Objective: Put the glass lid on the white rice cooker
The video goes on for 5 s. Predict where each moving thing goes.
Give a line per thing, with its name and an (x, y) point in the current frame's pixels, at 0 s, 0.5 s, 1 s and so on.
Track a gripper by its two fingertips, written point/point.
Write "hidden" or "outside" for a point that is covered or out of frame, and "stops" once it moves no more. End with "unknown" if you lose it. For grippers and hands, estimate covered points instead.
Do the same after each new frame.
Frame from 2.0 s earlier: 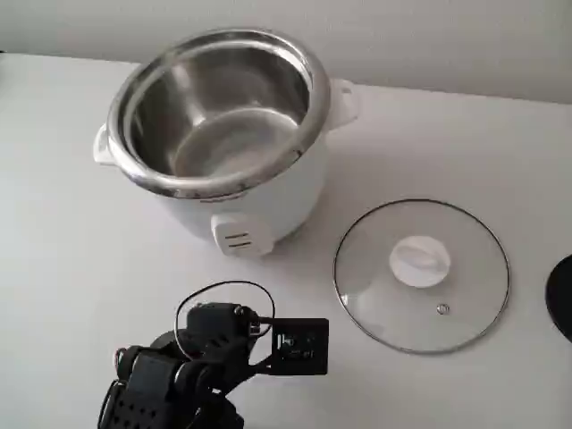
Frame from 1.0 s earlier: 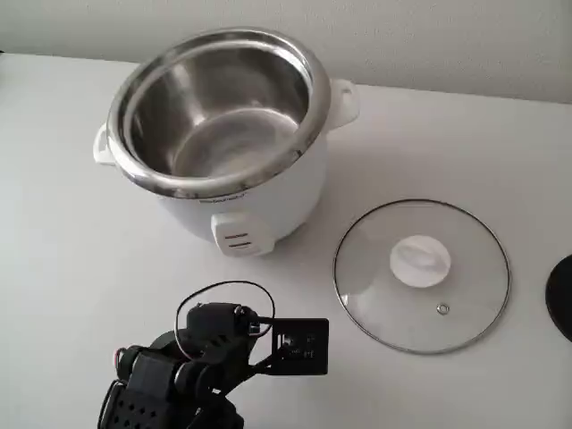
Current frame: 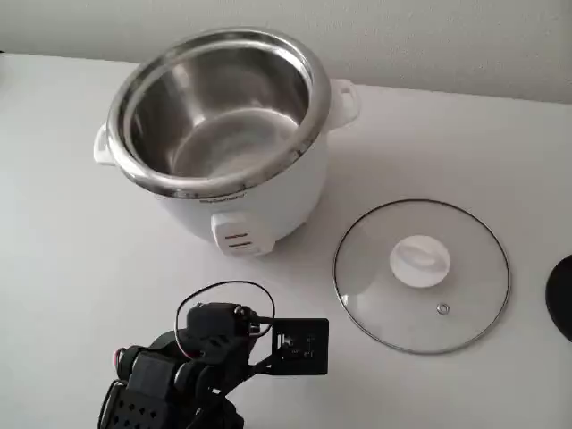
glass lid with white handle: (422, 275) (422, 275) (422, 275) (422, 275) (422, 275) (423, 276) (428, 276) (448, 272) (416, 227) (356, 160) (253, 108)
gripper: (258, 326)/(258, 326) (267, 322)/(268, 309) (345, 271)/(341, 227) (386, 259)/(391, 215) (423, 249)/(433, 207) (442, 239)/(446, 224) (450, 239)/(450, 239) (482, 239)/(482, 239) (400, 144)/(400, 144) (362, 60)/(362, 60) (233, 3)/(233, 3)

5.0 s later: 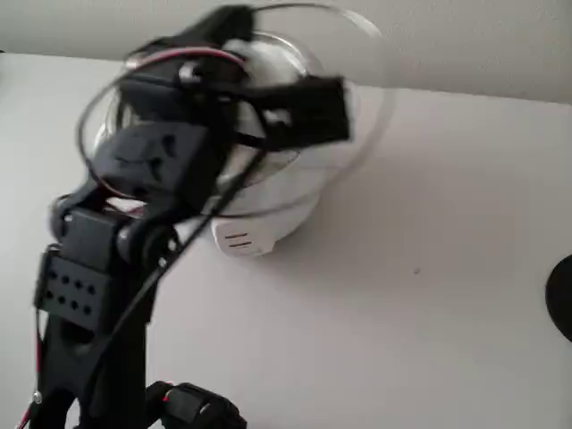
glass lid with white handle: (253, 108) (202, 98) (200, 98) (206, 99) (217, 101) stops
gripper: (233, 3)/(233, 3) (178, 13)/(178, 13) (171, 24)/(171, 24) (198, 28)/(198, 28) (207, 31)/(207, 31) (212, 68)/(203, 38) (211, 90)/(199, 60) (255, 176)/(255, 176) (269, 285)/(269, 285) (275, 319)/(275, 319) (275, 319)/(275, 319)

